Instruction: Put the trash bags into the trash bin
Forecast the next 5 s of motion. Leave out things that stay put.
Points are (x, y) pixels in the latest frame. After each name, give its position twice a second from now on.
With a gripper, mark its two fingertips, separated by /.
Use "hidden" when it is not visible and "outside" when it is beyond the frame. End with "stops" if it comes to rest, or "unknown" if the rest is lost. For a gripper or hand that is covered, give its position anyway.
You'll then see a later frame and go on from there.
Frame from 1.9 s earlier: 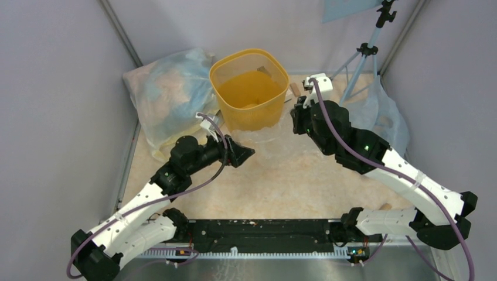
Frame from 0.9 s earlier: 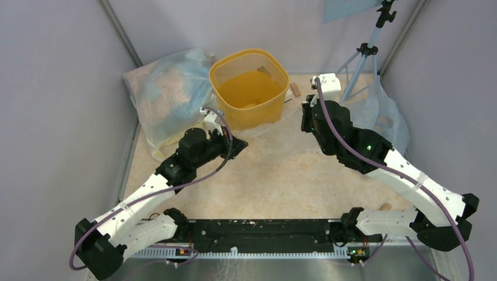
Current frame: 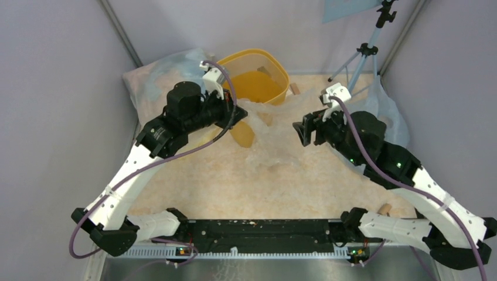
clear plastic trash bag: (278, 129) (273, 133) (267, 136) (256, 141) (250, 143) (248, 143) (246, 143) (244, 151) (238, 150) (240, 144) (250, 140)
robot's left gripper: (247, 113)/(247, 113) (250, 117)/(250, 117) (251, 121)/(251, 121) (248, 118)/(248, 118) (227, 109)/(227, 109) (243, 107)/(243, 107) (259, 107)/(259, 107) (265, 107)/(265, 107) (273, 105)/(273, 105) (261, 102)/(261, 102) (263, 103)/(263, 103)
robot's right gripper: (295, 122)/(313, 112) (264, 132)/(269, 125) (260, 119)/(260, 119) (269, 120)/(269, 120) (294, 120)/(294, 120) (278, 120)/(278, 120) (264, 131)/(264, 131) (253, 146)/(253, 146) (246, 160)/(246, 160) (251, 161)/(251, 161) (259, 160)/(259, 160)

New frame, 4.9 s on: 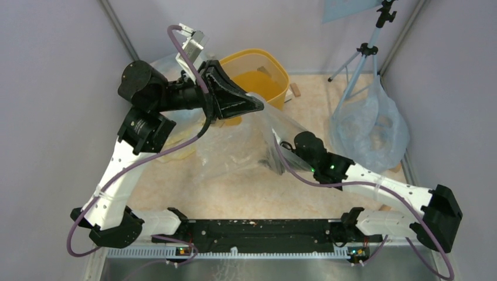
clear plastic trash bag: (247, 140) (264, 139) (281, 138) (271, 142) (264, 133) (266, 128) (273, 120) (287, 113) (287, 129) stops
robot's left gripper: (262, 103)/(262, 103) (267, 106)/(267, 106) (267, 107)/(267, 107) (267, 99)/(267, 99) (266, 100)/(266, 100) (259, 102)/(259, 102) (242, 97)/(242, 97) (227, 121)/(239, 126) (228, 128)/(236, 135) (259, 138)/(259, 138) (276, 126)/(276, 126)
robot's right gripper: (259, 160)/(259, 160) (268, 150)/(268, 150) (282, 137)/(287, 132) (292, 133)/(306, 121) (303, 135)/(326, 126) (308, 133)/(327, 130) (321, 113)/(321, 113) (322, 91)/(322, 91) (300, 99)/(300, 99) (286, 97)/(286, 97) (284, 104)/(284, 104)

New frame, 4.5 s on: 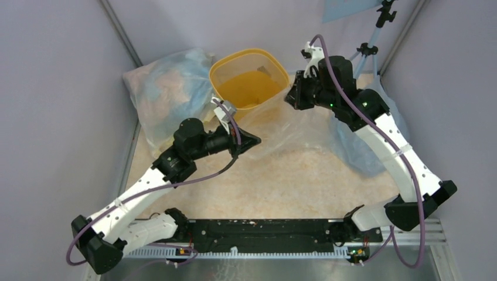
clear plastic trash bag: (290, 128) (290, 130) (291, 131) (292, 132) (288, 134) (282, 137) (276, 141) (282, 144) (288, 148) (283, 152) (280, 157)
robot's left gripper: (261, 139)/(261, 139) (277, 127)/(277, 127) (285, 132)/(285, 132) (305, 146)/(305, 146) (296, 152)/(296, 152) (278, 152)/(280, 154) (278, 134)/(285, 146) (273, 136)/(281, 144) (292, 159)/(291, 177) (289, 170)/(278, 191) (260, 106)/(276, 124)
robot's right gripper: (286, 97)/(286, 97) (285, 104)/(285, 104) (291, 104)/(291, 104) (289, 106)/(289, 106) (300, 97)/(300, 97) (307, 90)/(307, 90) (300, 99)/(300, 99) (303, 99)/(303, 99) (302, 99)/(302, 99) (307, 99)/(307, 99) (308, 99)/(308, 99)

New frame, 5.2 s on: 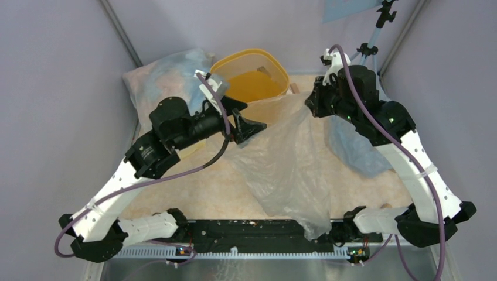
clear plastic trash bag: (283, 157) (292, 142) (294, 137) (292, 134) (302, 106) (309, 64) (238, 51) (246, 46) (251, 43) (244, 44) (244, 56)
robot's left gripper: (248, 106)/(266, 123) (217, 104)/(238, 117) (229, 136)/(249, 147) (238, 146)/(239, 146) (266, 91)/(266, 91) (257, 44)/(257, 44) (171, 27)/(171, 27) (213, 1)/(213, 1) outside outside outside
robot's right gripper: (307, 100)/(307, 100) (307, 97)/(307, 97) (301, 100)/(301, 100) (303, 98)/(303, 98) (331, 50)/(331, 50) outside outside outside outside outside outside

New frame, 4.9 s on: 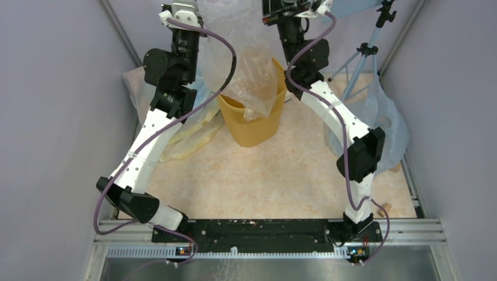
clear plastic trash bag: (242, 54) (250, 62) (252, 62) (253, 60) (250, 55) (245, 51) (241, 49) (241, 54) (241, 58) (241, 63) (241, 65)
robot's left gripper: outside (217, 22)/(217, 22) (218, 23)/(218, 23) (219, 20)/(219, 20) (214, 17)/(214, 17) (211, 16)/(211, 16) (209, 20)/(209, 20) (209, 27)/(209, 27) (211, 35)/(211, 35) (213, 52)/(213, 52) (212, 62)/(212, 62)
robot's right gripper: outside (279, 0)/outside (307, 41)/(324, 39) (275, 99)/(275, 99) (263, 98)/(263, 98) (261, 88)/(261, 88) (257, 87)/(257, 87) (263, 77)/(263, 77) (265, 73)/(272, 71) (264, 43)/(289, 38) (255, 54)/(274, 51)

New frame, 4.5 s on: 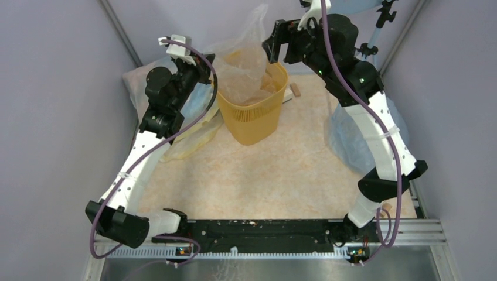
clear plastic trash bag: (241, 64) (241, 65) (241, 67) (241, 67) (244, 67) (247, 71) (248, 79) (246, 76) (245, 82) stops
robot's left gripper: (213, 53)/(213, 53) (212, 62)/(212, 62) (209, 65)/(209, 65) (208, 68)/(208, 68) (203, 69)/(203, 69) (202, 74)/(202, 74) (203, 92)/(203, 92) (199, 99)/(199, 99) stops
robot's right gripper: (263, 43)/(288, 38) (255, 54)/(274, 51) (260, 49)/(274, 49) (260, 53)/(267, 54) (282, 60)/(282, 60) (289, 71)/(289, 71) (296, 89)/(296, 89) (298, 91)/(298, 91) (289, 83)/(306, 81) (281, 76)/(295, 75) (290, 84)/(292, 84)

